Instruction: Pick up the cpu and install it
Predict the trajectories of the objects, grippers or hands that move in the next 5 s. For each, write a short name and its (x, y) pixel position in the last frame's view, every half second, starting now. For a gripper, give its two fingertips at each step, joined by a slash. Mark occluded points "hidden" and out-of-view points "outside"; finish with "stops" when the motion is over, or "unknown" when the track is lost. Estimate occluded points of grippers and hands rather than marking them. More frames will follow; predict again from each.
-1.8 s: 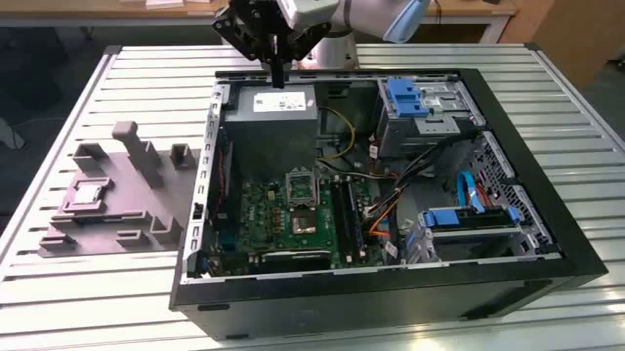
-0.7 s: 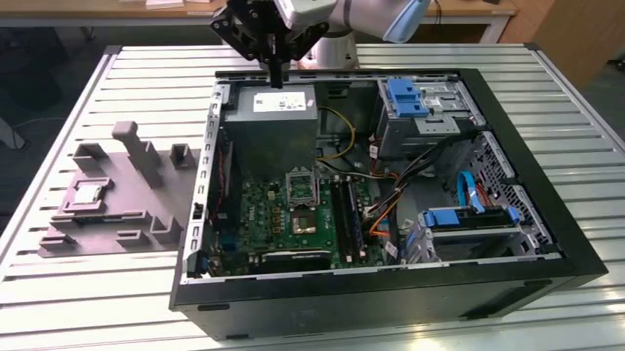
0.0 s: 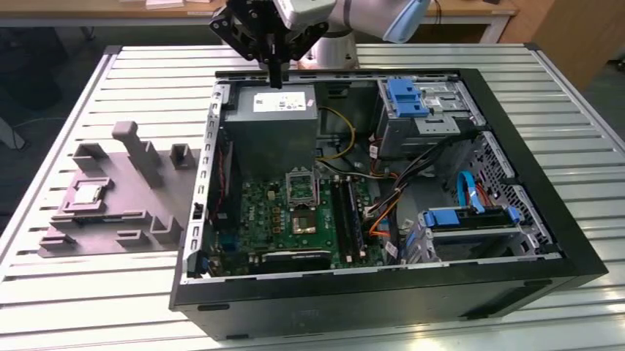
gripper: (278, 86)/(277, 86) (277, 86)/(276, 86) (274, 87)/(274, 87) (273, 87)/(273, 87) (272, 87)/(271, 87) (267, 88)/(266, 88) (263, 89)/(263, 89) (256, 90)/(256, 90) (255, 90)/(254, 90) stops

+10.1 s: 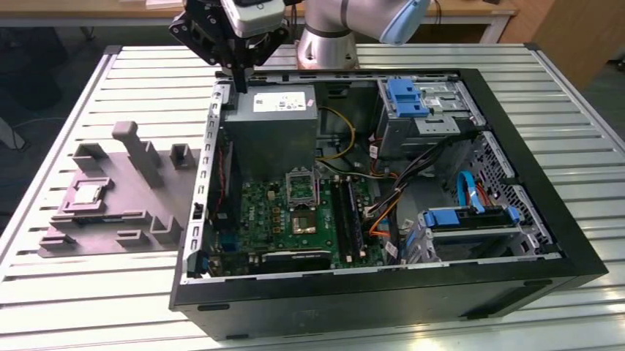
gripper: (243, 92)/(243, 92) (243, 92)/(243, 92) (240, 92)/(240, 92) (236, 92)/(236, 92) (234, 92)/(234, 92) (234, 92)/(233, 92) (233, 93)/(233, 93) (233, 93)/(232, 93) (230, 93)/(229, 93) (226, 94)/(225, 94) (222, 94)/(222, 94)

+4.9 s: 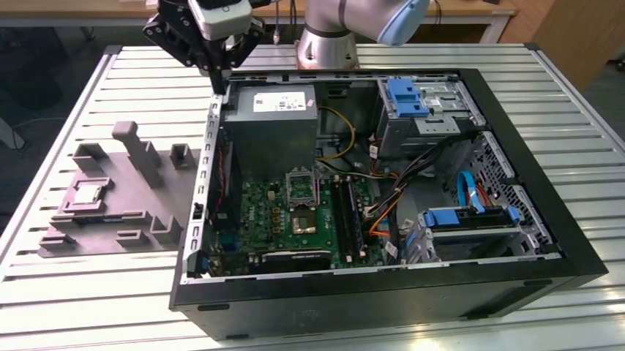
gripper: (223, 94)/(222, 94) (220, 94)/(220, 94) (218, 94)/(217, 94) (215, 94)/(215, 94) (213, 94)/(212, 94) (210, 95)/(210, 95) (208, 95)/(207, 95) (205, 95)/(205, 95) (203, 95)/(203, 95) (200, 95)/(200, 95) (198, 95)/(197, 95)

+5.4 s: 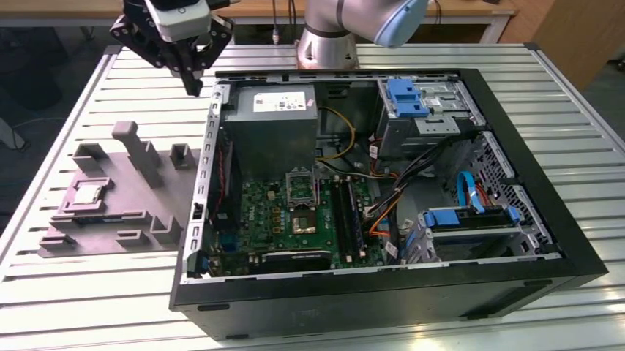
gripper: (196, 95)/(196, 95) (194, 96)/(193, 96) (191, 96)/(191, 96) (189, 96)/(189, 96) (187, 96)/(187, 96) (185, 96)/(185, 96) (184, 96)/(183, 96) (182, 96)/(182, 96) stops

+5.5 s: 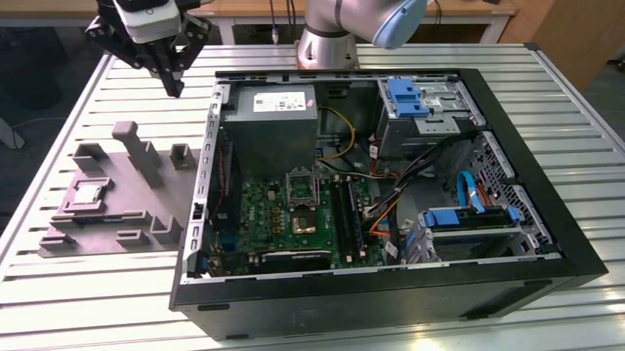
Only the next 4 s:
gripper: (176, 97)/(176, 97) (175, 97)/(174, 97) (173, 97)/(173, 97) (171, 97)/(171, 97) (169, 97)/(169, 97) (167, 97)/(166, 97) (164, 98)/(164, 98) (161, 98)/(161, 98) (159, 98)/(158, 98)

